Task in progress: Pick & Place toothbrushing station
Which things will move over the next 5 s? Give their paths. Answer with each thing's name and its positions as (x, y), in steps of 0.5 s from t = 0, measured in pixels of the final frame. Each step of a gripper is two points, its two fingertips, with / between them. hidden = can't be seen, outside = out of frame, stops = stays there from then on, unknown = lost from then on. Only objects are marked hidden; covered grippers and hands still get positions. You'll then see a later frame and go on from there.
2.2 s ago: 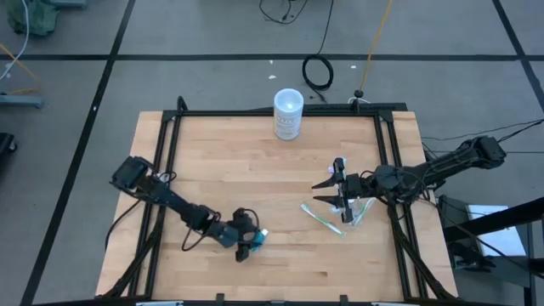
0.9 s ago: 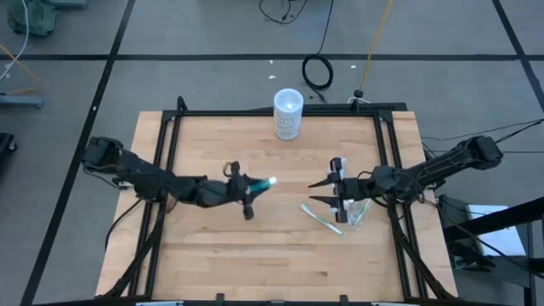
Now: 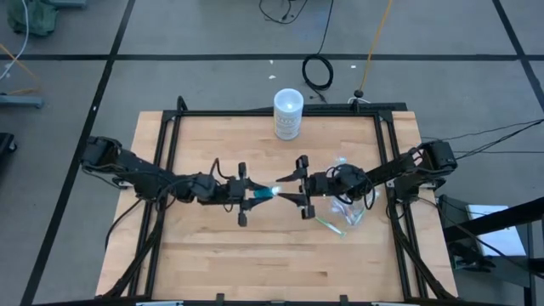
teal bottle with white cap: (267, 192) (267, 193) (268, 191) (269, 192) (269, 193) (280, 191) (307, 188) (333, 184) (350, 186) (353, 194) (355, 199)
robot's left gripper: (272, 191)/(273, 198) (272, 190)/(273, 197) (273, 188)/(273, 195) (274, 190)/(274, 197) (275, 189)/(275, 196) (275, 186)/(275, 198) (275, 184)/(275, 199) (275, 180)/(276, 194) stops
robot's right gripper: (278, 193)/(277, 181) (279, 194)/(277, 180) (275, 196)/(273, 182) (275, 198)/(274, 189) (275, 198)/(273, 190) (273, 198)/(272, 191) (289, 207)/(287, 201) (332, 200)/(332, 193) (351, 184)/(352, 178) (351, 193)/(353, 188) (351, 193)/(354, 187)

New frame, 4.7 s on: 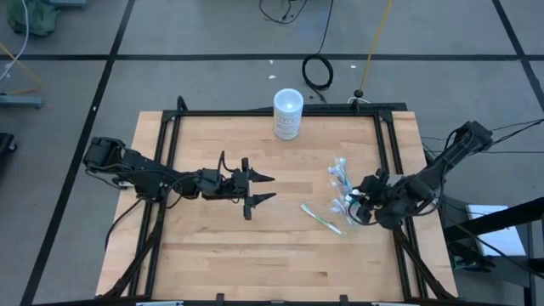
green and white toothbrush: (323, 220) (323, 220) (323, 220) (323, 220) (323, 220) (323, 220) (322, 216) (305, 212) (280, 208) (254, 203) (251, 201)
robot's left gripper: (275, 180)/(276, 194) (275, 180)/(276, 194) (275, 180)/(276, 194) (277, 192)/(277, 205) (300, 198)/(300, 210) (309, 202)/(308, 214) (304, 208)/(303, 213) (291, 205)/(290, 209) (270, 198)/(269, 202) (267, 192)/(266, 195) (271, 193)/(269, 195)
robot's right gripper: (351, 192)/(353, 188) (351, 194)/(355, 186) (345, 196)/(346, 187) (331, 197)/(332, 185) (316, 189)/(319, 178) (316, 188)/(319, 177) (315, 189)/(318, 178) (313, 192)/(315, 182) (288, 204)/(288, 190) (269, 201)/(270, 188) (271, 204)/(270, 194)

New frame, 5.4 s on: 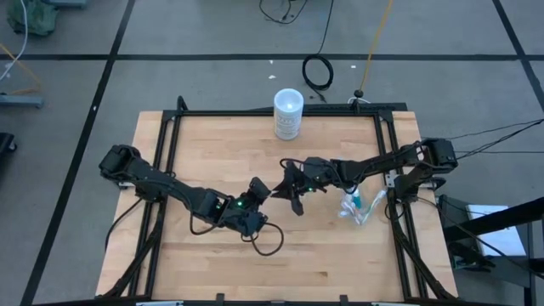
green and white toothbrush: (253, 200) (259, 199) (269, 197) (279, 195) (284, 195) (283, 196) (282, 197) (282, 197) (281, 196) (281, 196) (273, 194)
robot's left gripper: (271, 192)/(269, 195) (271, 187)/(270, 191) (264, 179)/(262, 188) (243, 165)/(246, 179) (265, 183)/(265, 197) (292, 181)/(294, 195) (295, 188)/(296, 202) (296, 192)/(297, 207) (297, 189)/(297, 199) (296, 197)/(296, 198) (287, 198)/(287, 201)
robot's right gripper: (270, 194)/(270, 192) (271, 194)/(271, 194) (273, 194)/(273, 193) (274, 198)/(274, 198) (272, 197)/(272, 196) (272, 197)/(272, 196) (273, 199)/(272, 198) (273, 198)/(273, 197) (272, 197)/(272, 195) (273, 200)/(272, 197) (281, 202)/(278, 194)

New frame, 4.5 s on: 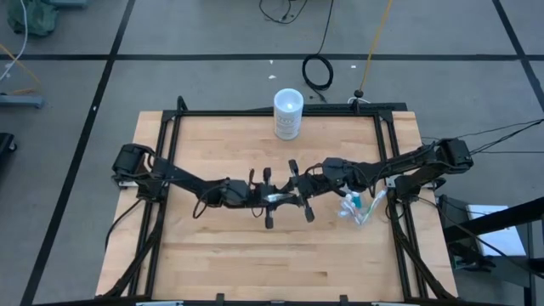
green and white toothbrush: (280, 196) (273, 194) (272, 190) (273, 193) (273, 193) (272, 192) (278, 193) (300, 199) (322, 206) (343, 211) (356, 209)
robot's left gripper: (296, 197)/(296, 198) (287, 198)/(287, 200) (286, 196)/(286, 198) (287, 197)/(287, 199) (287, 197)/(287, 199) (287, 196)/(287, 198) (286, 197)/(286, 199) (287, 200)/(286, 202) (287, 196)/(287, 204) (286, 189)/(287, 198) (286, 189)/(286, 198)
robot's right gripper: (273, 201)/(272, 197) (280, 202)/(278, 195) (273, 196)/(271, 189) (280, 190)/(279, 184) (274, 193)/(273, 185) (271, 189)/(271, 184) (276, 189)/(276, 188) (288, 193)/(288, 192) (298, 196)/(298, 196) (343, 205)/(343, 204) (351, 197)/(351, 197)

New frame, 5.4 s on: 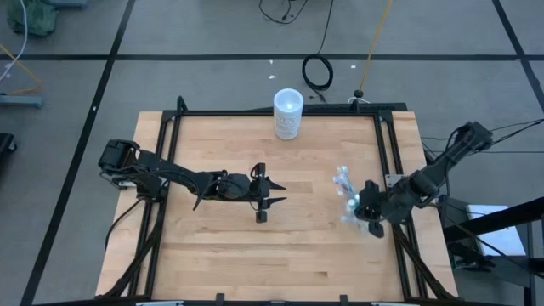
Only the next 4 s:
robot's left gripper: (286, 189)/(286, 198) (287, 188)/(287, 197) (287, 188)/(287, 197) (271, 176)/(272, 180) (224, 170)/(224, 170) (212, 175)/(212, 175) (211, 176)/(211, 177) (213, 177)/(213, 177) (215, 181)/(215, 181)
robot's right gripper: (353, 215)/(353, 214) (355, 221)/(354, 217) (358, 215)/(356, 210) (353, 189)/(353, 185) (360, 207)/(360, 207) (359, 204)/(359, 204) (355, 203)/(355, 203) (344, 191)/(344, 191) (343, 190)/(343, 190)

